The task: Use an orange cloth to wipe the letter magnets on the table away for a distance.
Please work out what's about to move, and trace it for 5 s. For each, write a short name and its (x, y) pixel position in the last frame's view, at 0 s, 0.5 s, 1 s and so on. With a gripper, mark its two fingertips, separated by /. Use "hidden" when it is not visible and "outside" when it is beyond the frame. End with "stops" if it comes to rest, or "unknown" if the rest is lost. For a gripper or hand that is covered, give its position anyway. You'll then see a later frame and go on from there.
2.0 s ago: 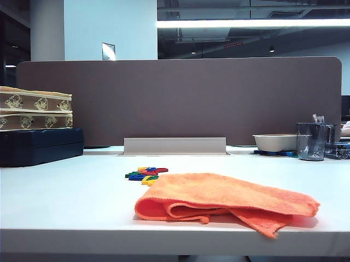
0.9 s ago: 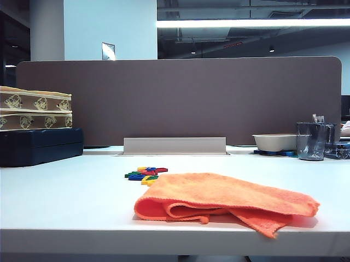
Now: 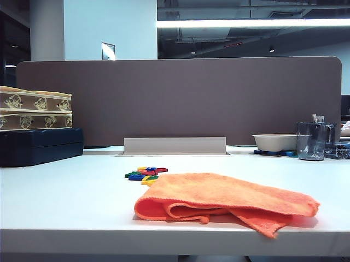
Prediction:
orange cloth: (224, 201) (224, 201) (224, 201) (224, 201) (224, 201) (225, 201) (227, 201) (228, 200) (227, 200) (230, 195) (240, 184)
robot's left gripper: outside (76, 52)/(84, 51) (152, 92)/(165, 92) (176, 127)/(191, 130) (210, 154)/(229, 160) (206, 176)/(228, 186) (214, 185)/(237, 195) (230, 175)/(232, 176) (221, 188)/(245, 198) (232, 193)/(240, 196) (265, 157)/(266, 157)

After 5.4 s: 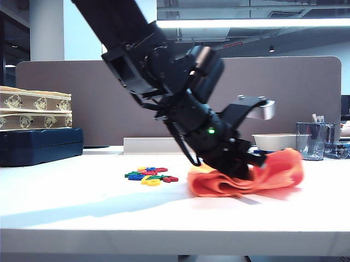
orange cloth: (247, 176) (178, 165) (117, 161) (92, 157) (141, 135) (214, 124) (171, 173) (150, 175) (94, 171) (50, 168) (104, 134)
yellow letter magnet: (143, 169) (116, 168) (67, 168) (31, 169) (17, 169) (17, 169) (17, 169) (17, 169) hidden hidden hidden
blue letter magnet: (151, 169) (124, 167) hidden hidden hidden (81, 163) (81, 163) (81, 163) hidden hidden hidden
red letter magnet: (161, 170) hidden hidden hidden hidden (98, 162) stops
orange-red letter magnet: (145, 171) hidden (153, 164) (153, 164) (153, 164) (153, 164) hidden hidden hidden (153, 164) (153, 164)
red letter magnet: (149, 174) (126, 172) hidden (42, 175) (42, 175) (42, 175) (42, 175) (42, 175) (19, 175) hidden hidden
green letter magnet: (133, 175) (115, 175) (77, 177) (72, 177) (70, 177) (70, 177) (70, 177) (70, 177) hidden hidden hidden
blue letter magnet: (137, 177) (106, 179) (87, 180) (87, 180) (87, 180) (87, 180) (87, 180) (87, 180) (37, 180) hidden hidden
green letter magnet: (156, 178) (124, 178) (109, 178) (109, 178) (109, 178) (109, 178) (109, 178) (103, 177) (45, 175) hidden hidden
yellow letter magnet: (147, 180) (121, 181) (113, 182) (113, 182) (113, 182) (113, 182) (113, 182) (102, 182) hidden hidden hidden
yellow letter magnet: (153, 183) (135, 182) (126, 182) (126, 182) (126, 182) (126, 182) hidden hidden hidden (4, 185) (2, 184)
red letter magnet: (170, 179) (134, 177) hidden (83, 176) (83, 176) (83, 176) (83, 176) (83, 176) hidden hidden hidden
robot's left gripper: (247, 177)/(248, 177) (182, 170)/(183, 171) (120, 168)/(120, 168) (78, 165)/(79, 165) (133, 107)/(134, 107) (214, 94)/(214, 94) (173, 163)/(173, 164) (155, 179)/(156, 179) (89, 172)/(89, 172) (50, 167)/(51, 167) (114, 106)/(114, 106)

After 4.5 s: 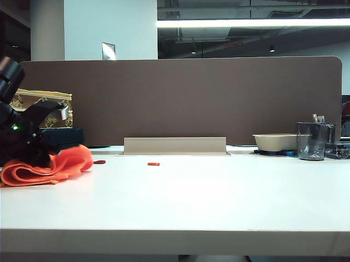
orange cloth: (48, 169) (110, 130) (161, 116) (180, 133) (174, 149) (140, 159) (103, 157) (75, 151) (104, 117) (134, 94) (143, 111)
blue letter magnet: hidden hidden (81, 163) (81, 163) (81, 163) (81, 163) hidden hidden (48, 163) stops
red letter magnet: (98, 162) (98, 162) (98, 162) (98, 162) (98, 162) (98, 162) hidden hidden (49, 165) stops
orange-red letter magnet: (153, 164) (153, 164) (153, 164) (153, 164) (153, 164) hidden hidden hidden (58, 163) stops
robot's left gripper: (51, 166)/(52, 166) (119, 101)/(120, 101) (167, 91)/(167, 91) (197, 98)/(198, 98) (186, 136)/(186, 136) (138, 151)/(139, 151) (99, 155)/(100, 155) (69, 140)/(70, 140) (105, 97)/(106, 97) (146, 67)/(147, 67) (153, 58)/(156, 58)

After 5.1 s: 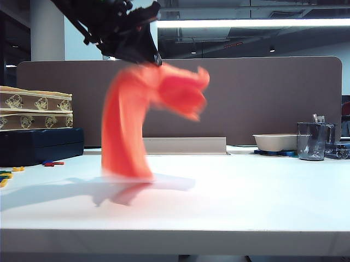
orange cloth: (144, 116) (150, 184) stops
robot's left gripper: (154, 64)/(161, 62) (165, 90)/(172, 89) (154, 49)/(164, 45) (106, 41)/(116, 38) (16, 60)/(27, 57) outside outside outside outside outside outside

